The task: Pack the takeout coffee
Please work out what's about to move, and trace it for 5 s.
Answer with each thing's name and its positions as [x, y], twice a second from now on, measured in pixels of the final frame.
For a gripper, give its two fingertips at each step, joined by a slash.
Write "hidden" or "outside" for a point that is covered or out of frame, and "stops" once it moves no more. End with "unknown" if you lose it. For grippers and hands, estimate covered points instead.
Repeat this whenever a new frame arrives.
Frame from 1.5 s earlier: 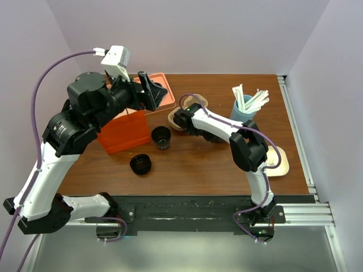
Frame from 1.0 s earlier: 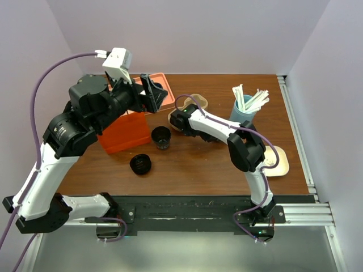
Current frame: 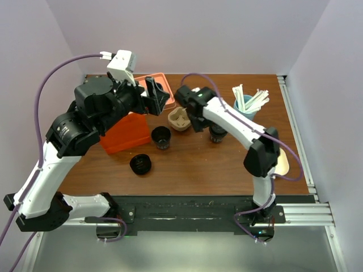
orange paper bag: [119, 124] [119, 124] [119, 124] [119, 124] [119, 124] [119, 122] [118, 118] [130, 126] [172, 162] [191, 164] [186, 157]
robot's left gripper: [144, 88]/[168, 94] [138, 107]/[162, 113] [100, 105]/[125, 101] [74, 107]/[95, 96] [78, 117]/[99, 106] [79, 122]/[98, 112] [62, 98]/[83, 87] [53, 93]/[76, 83] [86, 96]/[107, 91] [114, 122]/[130, 119] [137, 147]/[148, 144]
robot's right gripper: [204, 129]/[214, 125] [192, 103]/[202, 101] [188, 109]/[197, 106] [158, 91]/[167, 91] [139, 99]/[149, 100] [134, 101]/[134, 101] [129, 96]/[129, 96] [144, 88]/[144, 88] [190, 144]/[190, 144] [204, 141]/[205, 141] [207, 132]/[207, 132]

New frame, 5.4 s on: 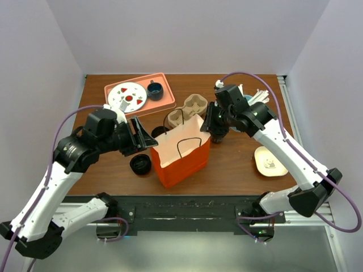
orange paper bag: [181, 151] [182, 150] [184, 149] [179, 150] [178, 150] [178, 150] [177, 151] [173, 156] [170, 158] stops
black cup lid: [141, 164] [141, 164] [141, 164] [141, 164] [141, 164] [141, 164] [140, 164] [135, 164] [131, 164] stops
robot's left gripper: [146, 147]/[156, 143] [157, 151]/[166, 149] [150, 147]/[156, 146] [140, 150]/[153, 149] [146, 151]/[146, 151] [137, 151]/[145, 150] [146, 152]/[160, 147] [149, 154]/[153, 153] [140, 154]/[140, 154] [140, 157]/[140, 157] [139, 160]/[139, 160]
robot's right gripper: [201, 130]/[206, 130] [201, 103]/[208, 103] [200, 90]/[208, 89] [193, 99]/[201, 97] [187, 104]/[197, 101] [179, 111]/[189, 106] [178, 110]/[188, 106] [178, 112]/[188, 107] [177, 114]/[188, 108] [177, 116]/[187, 109] [177, 113]/[186, 106]

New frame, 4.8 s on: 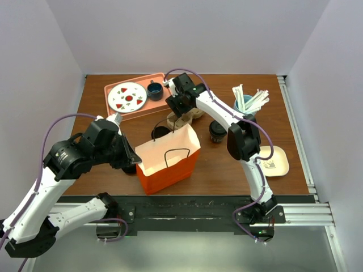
orange paper bag: [168, 159] [168, 160] [171, 160] [172, 160] [174, 159] [176, 158] stops
cardboard cup carrier: [187, 114] [187, 114] [187, 114] [188, 112] [190, 109] [192, 106] stops
robot's left gripper: [140, 160]/[140, 160] [140, 160]/[140, 160] [143, 161]/[143, 161] [143, 161]/[143, 161] [144, 160]/[144, 160] [147, 158]/[147, 157] stops
robot's right gripper: [178, 116]/[187, 108] [180, 112]/[189, 105] [183, 115]/[191, 109] [185, 112]/[190, 108] [189, 105]/[195, 102] [189, 105]/[196, 101] [190, 103]/[198, 99] stops

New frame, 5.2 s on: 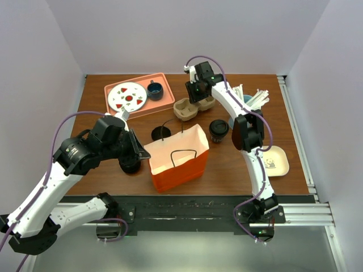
robot's right gripper: [192, 101]/[197, 99] [193, 100]/[198, 98] [193, 100]/[199, 98] [194, 99]/[200, 97] [194, 96]/[202, 93] [195, 98]/[203, 95] [194, 101]/[203, 98] stops

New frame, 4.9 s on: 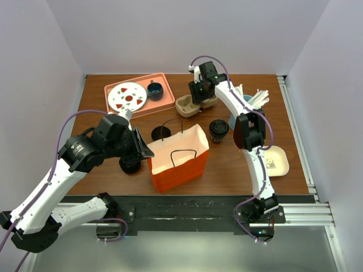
cardboard cup carrier: [196, 104] [196, 104] [196, 104] [196, 104] [196, 104] [196, 103] [198, 97] [204, 100] stops
robot's left gripper: [148, 156]/[152, 154] [148, 156]/[152, 154] [147, 156]/[152, 154] [148, 156]/[153, 154] [148, 155]/[154, 153] [148, 155]/[155, 153] [148, 153]/[155, 151] [149, 151]/[156, 149] [148, 151]/[156, 149] [147, 149]/[157, 147] [137, 118]/[152, 117]
robot's right gripper: [194, 102]/[201, 99] [194, 96]/[201, 93] [194, 97]/[201, 94] [193, 98]/[201, 94] [194, 100]/[200, 98] [195, 99]/[200, 97] [196, 92]/[202, 90] [197, 91]/[203, 89] [199, 91]/[205, 89] [202, 94]/[209, 92] [204, 89]/[213, 89]

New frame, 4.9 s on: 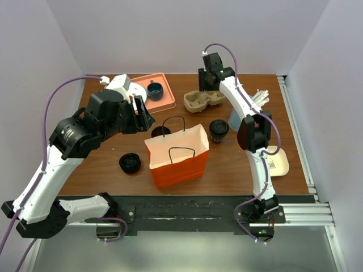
robot's right gripper: [203, 89]/[211, 89] [207, 87]/[216, 88] [212, 92]/[220, 95] [214, 96]/[222, 99] [218, 96]/[222, 97] [220, 93]/[220, 93] [220, 91]/[220, 91] [210, 88]/[215, 90] [203, 87]/[211, 90] [203, 92]/[211, 95] [203, 92]/[210, 96]

